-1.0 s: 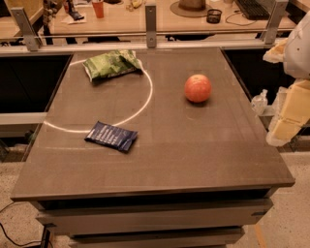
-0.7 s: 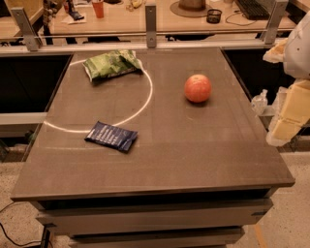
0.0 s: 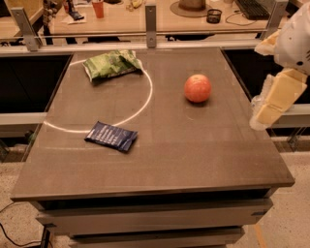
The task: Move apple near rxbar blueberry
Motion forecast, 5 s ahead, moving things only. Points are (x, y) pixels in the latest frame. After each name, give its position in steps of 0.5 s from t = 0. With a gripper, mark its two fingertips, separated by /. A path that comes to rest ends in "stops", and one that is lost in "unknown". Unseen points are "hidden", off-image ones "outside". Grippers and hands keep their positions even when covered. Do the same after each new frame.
robot gripper: (256, 125)/(256, 49) (242, 120)/(255, 51) (226, 108)/(249, 50) (220, 104)/(246, 52) (215, 100)/(243, 53) (208, 100)/(234, 57) (203, 101)/(225, 59) (201, 104)/(220, 63) (199, 107)/(215, 67) (194, 108)/(206, 72) (190, 104)/(197, 78)

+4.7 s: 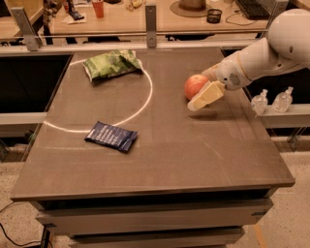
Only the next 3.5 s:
red apple: (198, 89) (197, 89) (193, 89) (173, 93) (160, 97) (151, 101) (142, 106) (137, 110)
robot gripper: (191, 107)/(201, 75) (190, 102)/(196, 80) (187, 100)/(191, 80) (170, 105)/(169, 83) (159, 110)/(156, 86) (150, 114)/(148, 90) (142, 119)/(139, 94) (137, 123)/(132, 98)

